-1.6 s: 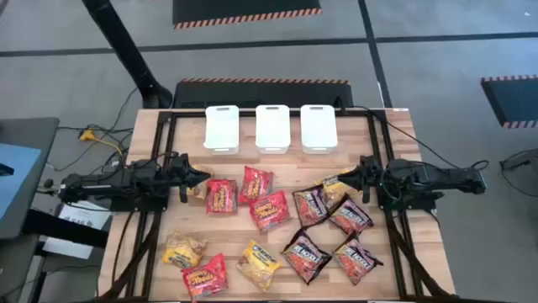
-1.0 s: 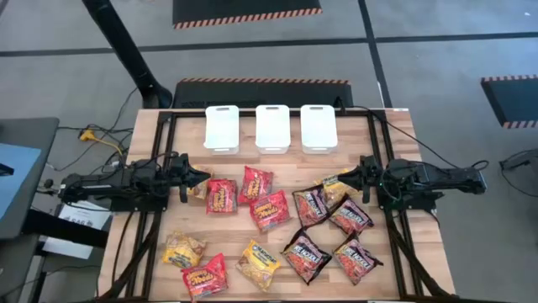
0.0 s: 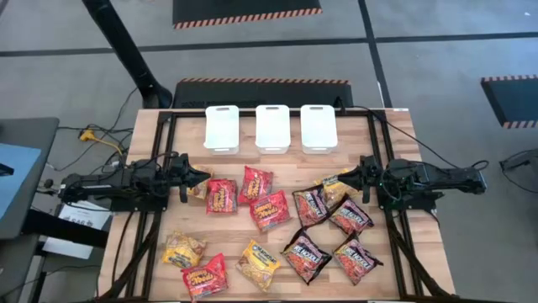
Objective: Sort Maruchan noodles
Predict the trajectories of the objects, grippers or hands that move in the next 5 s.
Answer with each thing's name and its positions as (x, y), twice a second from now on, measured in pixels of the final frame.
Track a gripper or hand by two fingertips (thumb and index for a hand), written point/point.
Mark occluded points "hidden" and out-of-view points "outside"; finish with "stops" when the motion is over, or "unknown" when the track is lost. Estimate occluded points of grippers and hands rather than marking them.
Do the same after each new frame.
robot's right gripper: (337, 179)/(337, 176) (337, 179)/(337, 176) (337, 179)/(337, 176) (337, 179)/(337, 176) (337, 179)/(337, 176) (337, 179)/(337, 176) (337, 178)/(337, 176) (338, 171)/(338, 169) (357, 155)/(355, 147) (393, 137)/(391, 124) (350, 149)/(353, 141)

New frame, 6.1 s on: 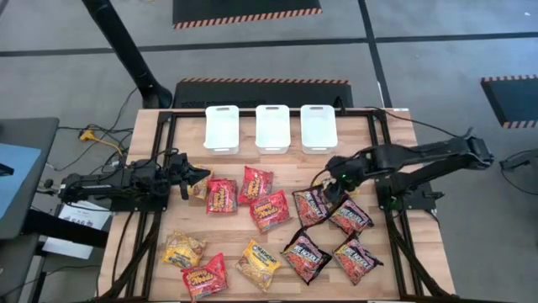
black noodle packet: (311, 205) (310, 205) (311, 205) (313, 201) (312, 190) (310, 179) (310, 160) (312, 129) (317, 120) (325, 117) (320, 112)
hand on the right: outside outside outside outside outside outside outside outside outside (360, 295)/(364, 281) (352, 285)/(356, 271)
robot's right gripper: (324, 196)/(330, 190) (317, 207)/(323, 200) (313, 209)/(319, 203) (316, 207)/(316, 207) (314, 200)/(314, 200) (315, 187)/(315, 187) (314, 157)/(314, 156) (319, 125)/(319, 125) (324, 114)/(324, 114) (325, 109)/(325, 109) (325, 104)/(325, 102)

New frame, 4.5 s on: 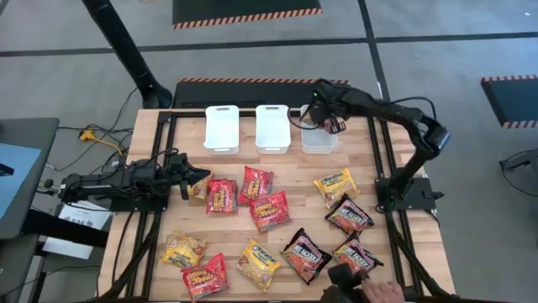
hand on the right: (360, 295)/(364, 281) (352, 285)/(356, 271) (350, 287)/(354, 274) (355, 284)/(360, 272) (364, 294)/(370, 283) outside outside outside outside outside outside
robot's left gripper: (210, 173)/(210, 173) (210, 173)/(210, 173) (210, 173)/(210, 173) (210, 173)/(210, 173) (210, 169)/(210, 169) (207, 159)/(207, 159) (202, 148)/(203, 151) (197, 139)/(197, 142) (217, 160)/(219, 164) (227, 178)/(230, 182) (227, 187)/(231, 192)
robot's right gripper: (325, 109)/(325, 109) (325, 104)/(325, 102) (322, 107)/(322, 104) (327, 103)/(326, 97) (329, 101)/(329, 94) (324, 106)/(325, 99) (322, 115)/(324, 108) (321, 118)/(324, 111) stops

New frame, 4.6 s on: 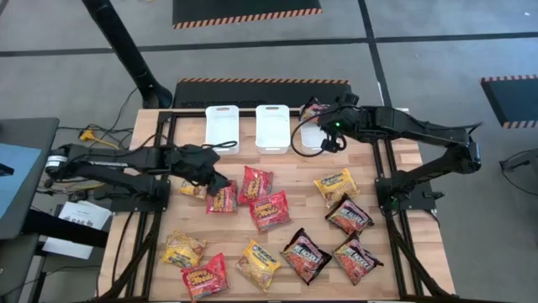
red noodle packet: (221, 196) (221, 196) (221, 196) (221, 196) (222, 197) (225, 197) (233, 199) (234, 198) (234, 194) stops
robot's left gripper: (228, 180)/(232, 184) (226, 189)/(230, 193) (214, 190)/(220, 193) (205, 199)/(212, 201) (209, 201)/(216, 202) (212, 203)/(219, 205) (219, 205)/(222, 205) (224, 203)/(224, 203) (227, 186)/(227, 186) (227, 189)/(227, 189) (228, 192)/(228, 192)
robot's right gripper: (323, 120)/(326, 114) (323, 121)/(326, 114) (323, 121)/(326, 114) (323, 121)/(326, 114) (323, 120)/(326, 114) (322, 120)/(326, 114) (322, 120)/(326, 114) (322, 120)/(326, 114) (322, 120)/(326, 114) (322, 120)/(325, 113) (314, 130)/(317, 124)

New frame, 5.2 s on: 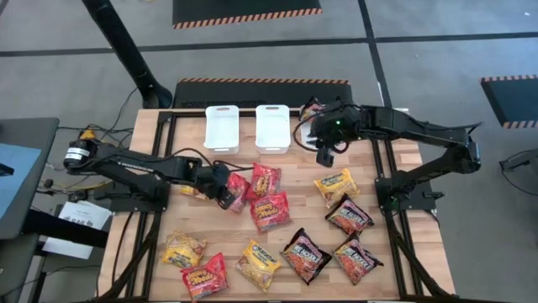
red noodle packet: (235, 192) (237, 192) (237, 192) (237, 193) (243, 193) (250, 190) (251, 185) (245, 175) (235, 154) (223, 121) (222, 117)
red noodle packet: (265, 182) (266, 181) (266, 181) (266, 181) (273, 180) (278, 180) stops
red noodle packet: (271, 211) (271, 211) (271, 211) (271, 211) (273, 212) (279, 213) stops
robot's left gripper: (228, 194)/(228, 194) (231, 194)/(231, 194) (231, 195)/(231, 195) (231, 193)/(234, 195) (233, 199)/(239, 202) (239, 201)/(241, 202) (242, 195)/(242, 195) (238, 183)/(238, 183) (228, 160)/(228, 160) (211, 122)/(211, 122) (207, 106)/(207, 106)
robot's right gripper: (305, 143)/(306, 137) (293, 164)/(291, 157) (286, 161)/(285, 153) (285, 161)/(284, 154) (285, 160)/(284, 152) (285, 160)/(284, 152) (286, 160)/(284, 152) (286, 158)/(284, 151) (285, 155)/(285, 147) (286, 150)/(286, 142) (286, 150)/(286, 143)

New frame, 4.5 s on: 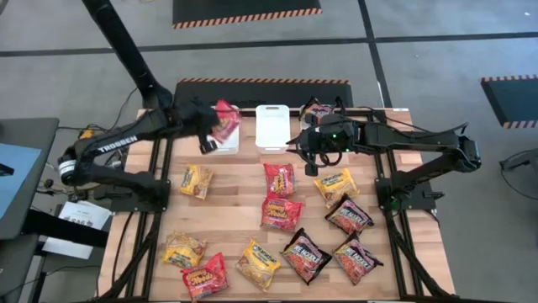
hand on the left: outside outside outside (175, 293)/(168, 285) (172, 289)/(164, 280) (170, 286)/(161, 276) outside outside outside outside outside
robot's left gripper: (211, 122)/(211, 122) (207, 106)/(207, 106) (215, 110)/(215, 110) (214, 111)/(214, 111) (208, 105)/(210, 111) (212, 93)/(215, 99) (226, 118)/(229, 122) (221, 136)/(223, 140) (216, 129)/(219, 134) (218, 123)/(221, 127) (223, 117)/(225, 121)

